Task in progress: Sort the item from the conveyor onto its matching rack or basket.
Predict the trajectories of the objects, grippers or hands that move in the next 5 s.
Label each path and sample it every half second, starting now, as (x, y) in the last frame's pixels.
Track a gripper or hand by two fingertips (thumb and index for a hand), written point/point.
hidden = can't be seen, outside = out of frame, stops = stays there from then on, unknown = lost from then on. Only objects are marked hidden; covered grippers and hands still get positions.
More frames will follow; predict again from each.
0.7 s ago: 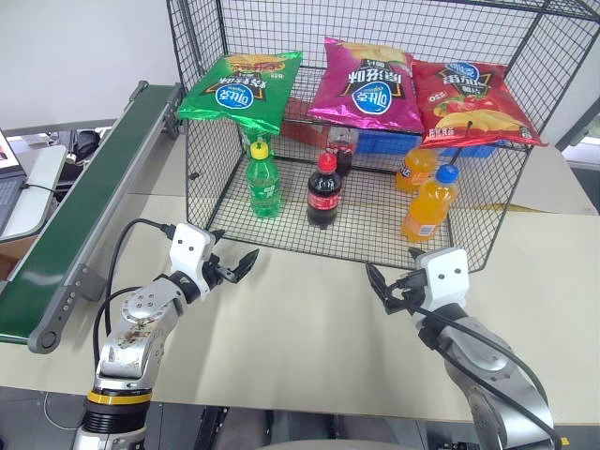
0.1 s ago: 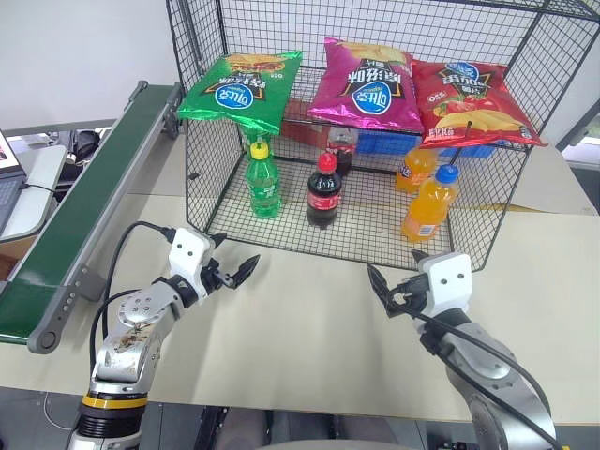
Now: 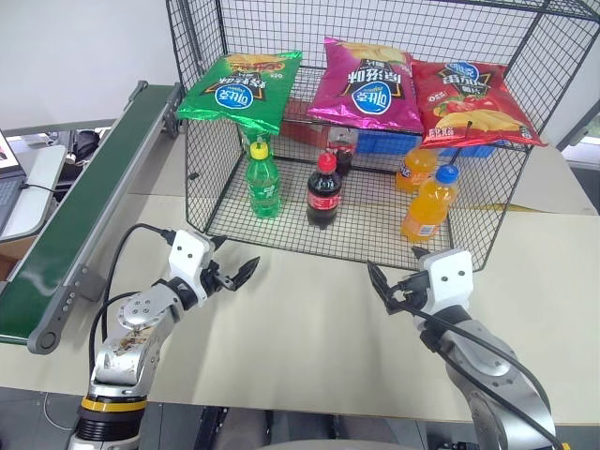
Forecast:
green soda bottle with yellow cap: (263, 181) (252, 178) (240, 175) (189, 130) (121, 71) (112, 89) (93, 114) (63, 147) (33, 191) (91, 210) (192, 215)
left gripper: (227, 236)/(260, 257) (229, 235)/(261, 256) (231, 233)/(263, 255) (228, 236)/(260, 257) (208, 234)/(242, 253) (122, 213)/(167, 220) (18, 194)/(74, 189) (8, 197)/(61, 190) (4, 199)/(58, 187) (79, 202)/(123, 203) (186, 201)/(224, 216)
right gripper: (367, 261)/(412, 247) (367, 258)/(411, 245) (367, 256)/(411, 244) (365, 254)/(408, 241) (356, 254)/(397, 236) (314, 229)/(346, 194) (255, 190)/(276, 132) (235, 190)/(253, 123) (238, 186)/(259, 119) (268, 218)/(290, 161) (297, 244)/(324, 203)
human hand: outside outside outside (187, 115)/(212, 114) (109, 56)/(134, 44) (98, 45)/(125, 35) outside outside outside outside outside

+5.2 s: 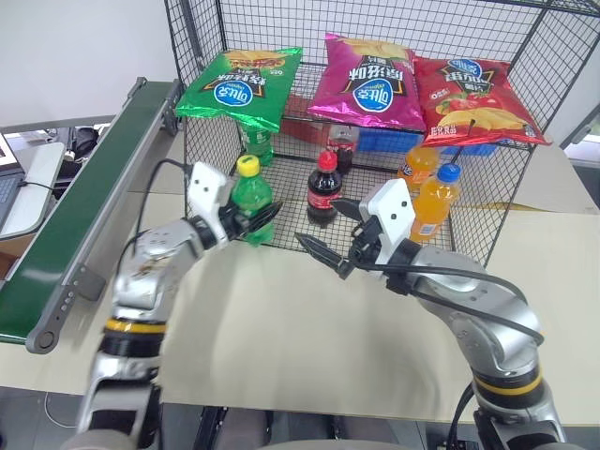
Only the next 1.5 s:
green soda bottle with yellow cap: (253, 202) (277, 179) stops
left gripper: (249, 190)/(282, 202) (268, 169)/(299, 173) (257, 179)/(294, 188) (228, 189)/(259, 215)
right gripper: (294, 233)/(329, 202) (305, 217)/(344, 193) (307, 217)/(348, 193) (322, 226)/(359, 199)

